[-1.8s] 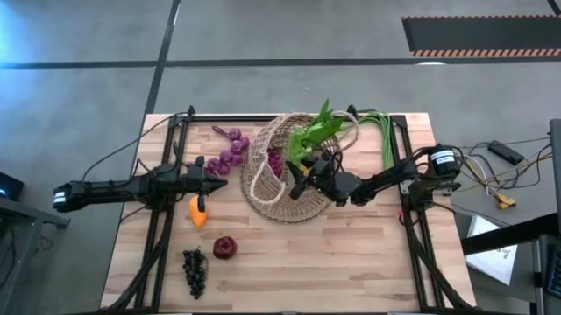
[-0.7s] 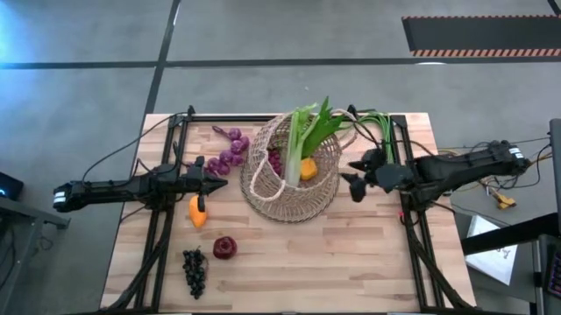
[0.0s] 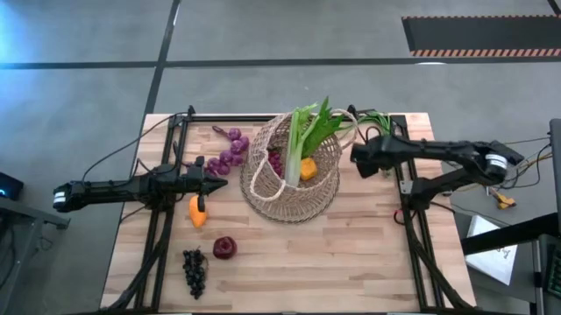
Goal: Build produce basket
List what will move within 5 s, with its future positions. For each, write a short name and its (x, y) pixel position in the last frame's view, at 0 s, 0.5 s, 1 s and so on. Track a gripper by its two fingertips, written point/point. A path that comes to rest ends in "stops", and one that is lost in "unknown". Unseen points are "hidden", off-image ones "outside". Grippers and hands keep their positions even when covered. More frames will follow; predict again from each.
bunch of long thin green stalks: (380, 131) (380, 133) (379, 137) (373, 151) (373, 153) (373, 151) (372, 151) (370, 153) (368, 158) stops
robot's right gripper: (377, 164)/(391, 158) (381, 163)/(392, 159) (383, 165)/(385, 164) (369, 192)/(369, 191) (366, 195)/(374, 187) (368, 176)/(385, 168) (364, 169)/(379, 166) (370, 176)/(374, 174) (365, 183)/(369, 181) (365, 179)/(380, 173) (366, 176)/(378, 173)

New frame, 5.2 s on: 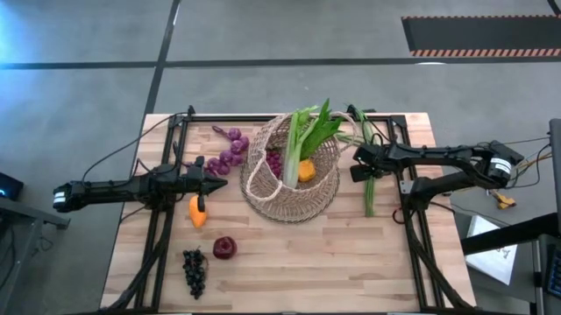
bunch of long thin green stalks: (366, 159) (369, 156) (373, 149) (373, 139) (369, 162) (367, 176) (367, 177) (369, 169) (372, 149) (376, 130) (367, 104)
robot's right gripper: (370, 177)/(379, 175) (377, 174)/(377, 173) (374, 152)/(375, 152) (370, 134)/(370, 134) (367, 174)/(368, 173) (368, 186)/(373, 183) (366, 196)/(378, 191) (370, 198)/(376, 196) (373, 186)/(374, 186) (373, 153)/(374, 152) (391, 103)/(392, 103)

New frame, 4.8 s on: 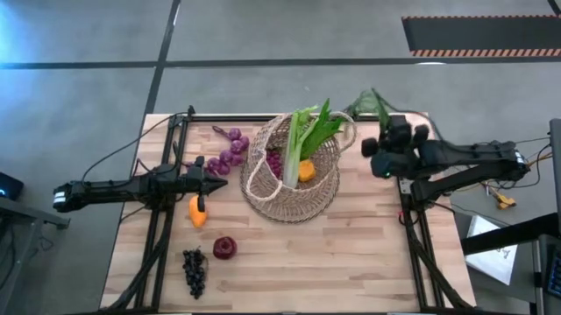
bunch of long thin green stalks: (378, 118) (352, 83) (304, 73) (264, 57) (259, 79) (261, 111) (269, 134) (273, 147) (274, 155) stops
robot's right gripper: (381, 124)/(381, 123) (372, 85)/(373, 85) (304, 60)/(304, 60) (277, 49)/(278, 49) (271, 53)/(271, 52) (275, 104)/(276, 103) (289, 135)/(289, 134) (292, 153)/(293, 152) (293, 167)/(295, 164) (301, 166)/(310, 155) (279, 165)/(291, 147)

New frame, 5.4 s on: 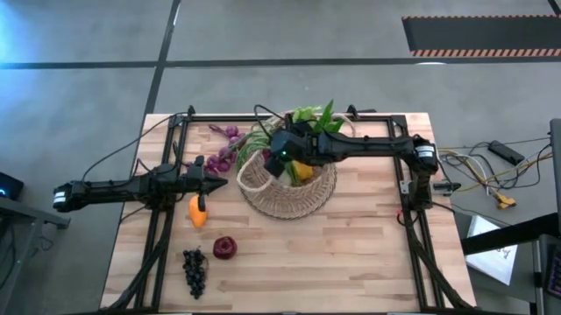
dark red apple: (224, 248) (224, 248) (224, 248) (224, 248) (224, 248) (224, 248) (224, 248) (224, 248) (233, 253) (235, 255) hidden
robot's right gripper: (271, 148)/(282, 134) (278, 135)/(279, 134) (290, 150)/(291, 150) (293, 156)/(297, 152) (299, 159)/(307, 148) (275, 245)/(275, 229) (241, 271)/(238, 245) (222, 264)/(218, 239) (229, 264)/(224, 240) (230, 262)/(226, 244) (234, 248)/(233, 231)

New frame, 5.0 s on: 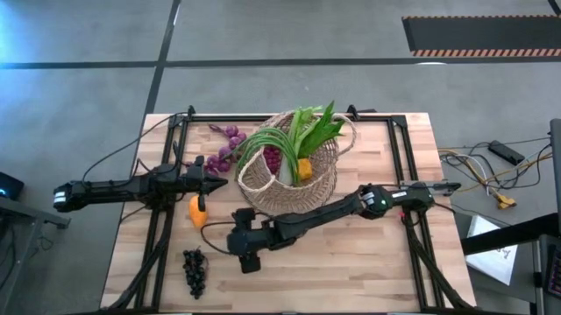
dark red apple: hidden hidden hidden (305, 164) (305, 171) (307, 178) stops
robot's right gripper: (234, 248)/(233, 231) (266, 213)/(269, 196) (299, 159)/(310, 145) (295, 164)/(305, 151) (292, 170)/(302, 154) (292, 172)/(304, 153) (302, 200)/(308, 176) (316, 263)/(315, 238) (305, 262)/(310, 241) (299, 256)/(304, 234) (299, 254)/(304, 233)

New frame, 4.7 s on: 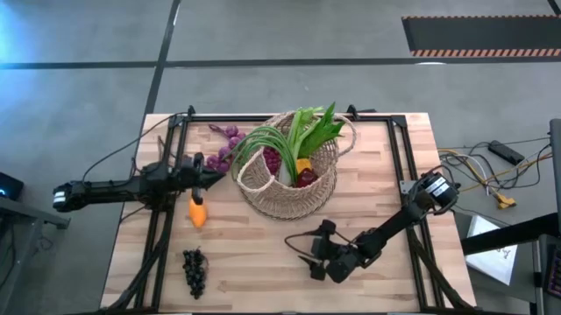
black grape bunch: (195, 272) (195, 272) (195, 272) (195, 272) (194, 272) (194, 270) (194, 270) (194, 270) (194, 270) (199, 266) (225, 249)
robot's left gripper: (226, 174)/(226, 174) (230, 206)/(230, 206) (217, 252)/(217, 252) (210, 259)/(209, 269) (205, 251)/(202, 262) (201, 255)/(201, 255) (220, 256)/(220, 256) (206, 257)/(205, 263) (206, 253)/(203, 262) (209, 257)/(209, 257) (234, 245)/(234, 245)
robot's right gripper: (299, 254)/(304, 234) (299, 255)/(304, 234) (299, 255)/(304, 234) (299, 255)/(304, 233) (300, 254)/(304, 233) (300, 254)/(305, 233) (312, 257)/(317, 236) (318, 253)/(326, 232) stops

